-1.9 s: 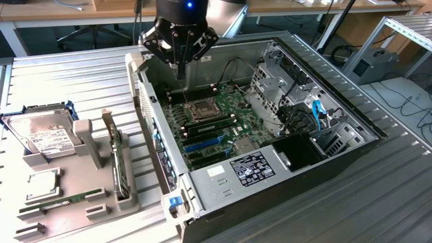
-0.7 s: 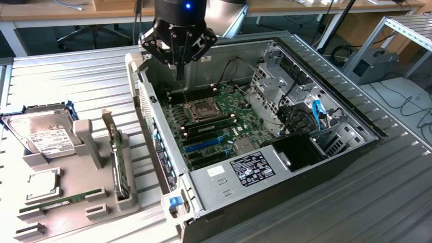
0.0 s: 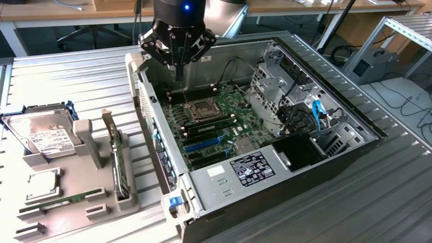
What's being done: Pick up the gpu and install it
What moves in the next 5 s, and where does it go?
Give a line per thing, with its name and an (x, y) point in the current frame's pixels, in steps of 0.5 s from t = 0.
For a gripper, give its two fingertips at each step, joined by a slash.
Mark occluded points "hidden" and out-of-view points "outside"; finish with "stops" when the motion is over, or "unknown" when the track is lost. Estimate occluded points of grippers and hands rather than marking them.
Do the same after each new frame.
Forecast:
gripper: (179, 78)/(178, 78) (178, 78)/(178, 78) (178, 78)/(178, 78) (177, 79)/(177, 79) (177, 79)/(176, 79) (176, 79)/(176, 79) (176, 79)/(175, 79) (174, 80)/(174, 80) (173, 81)/(173, 81) stops

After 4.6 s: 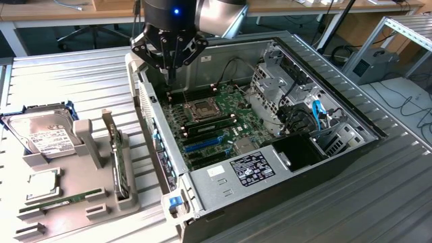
gripper: (172, 81)/(171, 81) (171, 81)/(170, 81) (170, 82)/(170, 82) (169, 82)/(169, 82) (168, 82)/(168, 82) (167, 83)/(167, 83) (166, 83)/(165, 83) (165, 84)/(164, 84) stops

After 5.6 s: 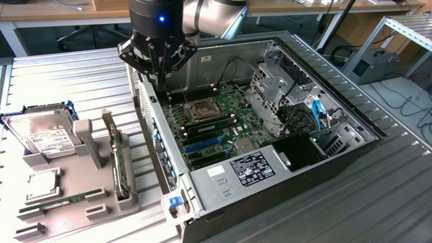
gripper: (162, 86)/(161, 86) (162, 87)/(161, 87) (161, 87)/(161, 87) (160, 87)/(160, 88) (158, 88)/(158, 88) (156, 88)/(156, 88) (154, 89)/(154, 89) (153, 89)/(153, 89) (152, 90)/(151, 90) stops

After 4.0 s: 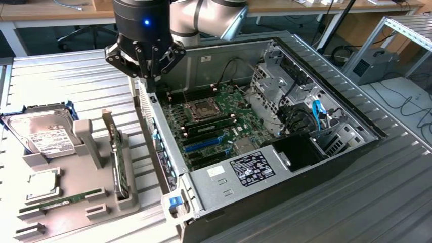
gripper: (152, 90)/(151, 90) (150, 90)/(150, 90) (149, 90)/(148, 90) (147, 91)/(147, 91) (146, 91)/(145, 91) (144, 92)/(144, 92) (143, 92)/(142, 92) (141, 92)/(141, 92) (139, 93)/(139, 93) stops

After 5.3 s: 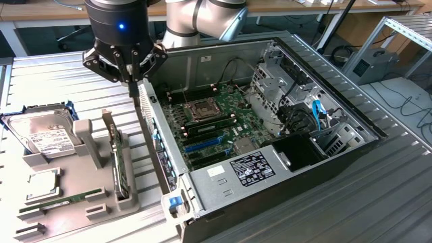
gripper: (135, 94)/(135, 94) (134, 94)/(133, 94) (132, 95)/(132, 95) (130, 95)/(130, 95) (129, 96)/(128, 96) (127, 96)/(127, 96) (125, 97)/(125, 97) stops

